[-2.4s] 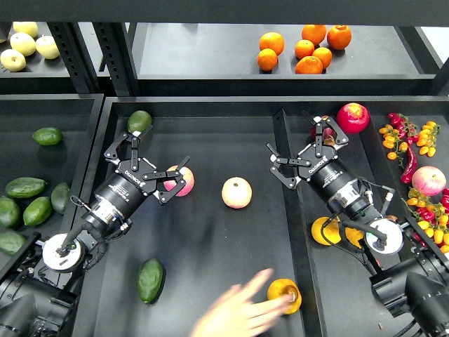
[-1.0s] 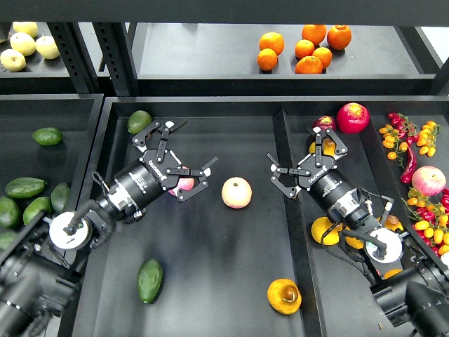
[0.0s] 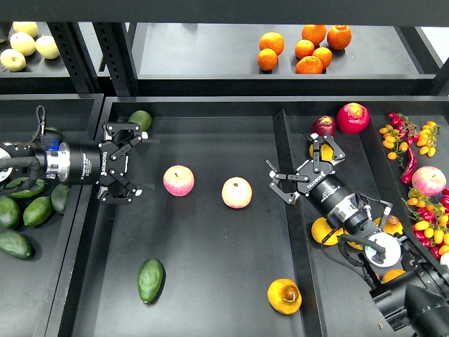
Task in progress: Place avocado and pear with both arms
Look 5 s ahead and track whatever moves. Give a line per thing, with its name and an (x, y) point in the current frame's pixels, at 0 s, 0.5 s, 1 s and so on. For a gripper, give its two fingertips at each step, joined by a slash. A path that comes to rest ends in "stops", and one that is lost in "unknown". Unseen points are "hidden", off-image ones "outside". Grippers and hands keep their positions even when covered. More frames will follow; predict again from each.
dark green avocado: (150, 281) (150, 281) (150, 281) (150, 281) (150, 281) (150, 281) (150, 281) (150, 281) (151, 283) (145, 260) (98, 226)
left gripper: (159, 140)/(154, 187) (151, 198)/(129, 237) (148, 231)/(120, 261) (154, 246)/(123, 270) (159, 261)/(128, 280) (165, 270)/(133, 288) (167, 275)/(135, 293) (168, 279)/(137, 297) (163, 280)/(139, 292) (155, 254)/(134, 267) (109, 219)/(89, 234)
right gripper: (302, 132)/(266, 161) (300, 131)/(265, 160) (301, 132)/(266, 161) (301, 134)/(266, 164) (301, 136)/(267, 166) (300, 136)/(267, 167) stops

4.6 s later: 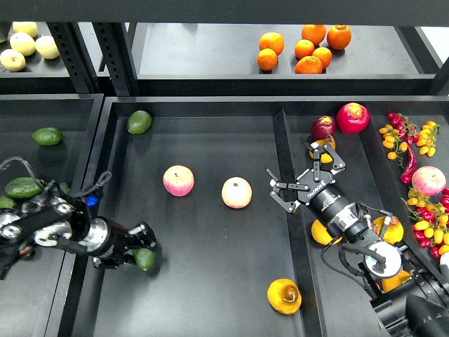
dark green avocado: (143, 255) (88, 220) (29, 197) (1, 190) hidden hidden hidden hidden hidden hidden hidden
left gripper: (154, 248)/(133, 261) (99, 212)/(79, 228) (41, 187)/(19, 204) outside outside outside outside outside outside outside outside

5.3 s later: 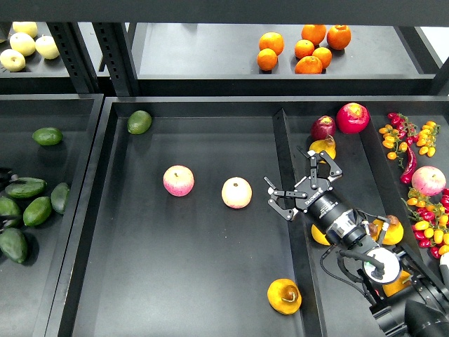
left gripper: (23, 180)/(18, 218) (36, 172)/(33, 208) (39, 169)/(37, 206) (101, 135)/(115, 170) (169, 100)/(201, 133) (175, 110)/(206, 145) (179, 116)/(210, 153) (179, 117)/(210, 154) stops
right gripper: (297, 146)/(264, 177) (296, 145)/(264, 176) (296, 145)/(264, 176) (298, 145)/(265, 176) (300, 145)/(267, 176) (293, 125)/(267, 164) (293, 124)/(281, 170) (304, 151)/(311, 195) (305, 185)/(325, 221) (299, 226)/(326, 256) (288, 251)/(317, 279)

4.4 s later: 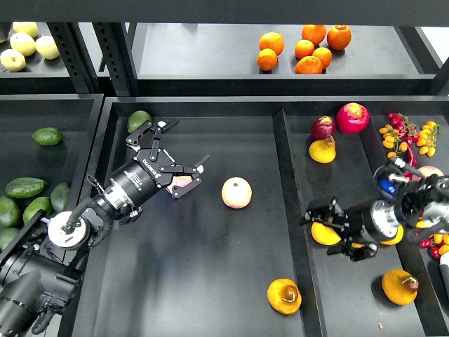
yellow pear: (284, 296) (284, 296) (284, 296) (284, 296) (282, 296) (274, 286) (268, 267) (298, 232) (333, 237) (351, 272) (351, 285)
right gripper: (300, 223)/(327, 253) (290, 247)/(318, 276) (279, 269)/(308, 298) (275, 279)/(301, 306) (275, 283)/(296, 305) (273, 277)/(288, 293) (271, 258)/(284, 272) (303, 223)/(314, 239) (339, 227)/(349, 244) (355, 262)/(364, 281) (355, 275)/(364, 293)

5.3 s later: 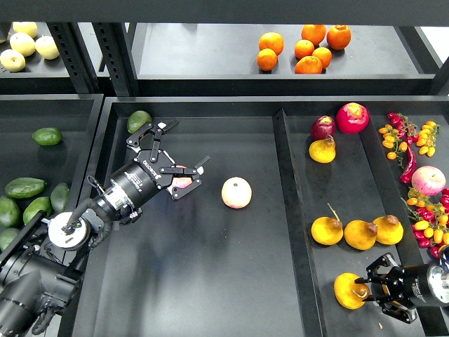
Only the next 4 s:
left gripper: (178, 121)/(210, 157) (178, 121)/(210, 157) (176, 121)/(208, 156) (172, 123)/(204, 157) (166, 118)/(200, 153) (164, 115)/(198, 150) stops
right gripper: (355, 281)/(364, 299) (353, 282)/(361, 303) (356, 255)/(362, 291) (354, 194)/(351, 234) (342, 140)/(326, 185) (318, 119)/(293, 158) (289, 100)/(254, 136) (303, 102)/(267, 133) (314, 103)/(276, 132)

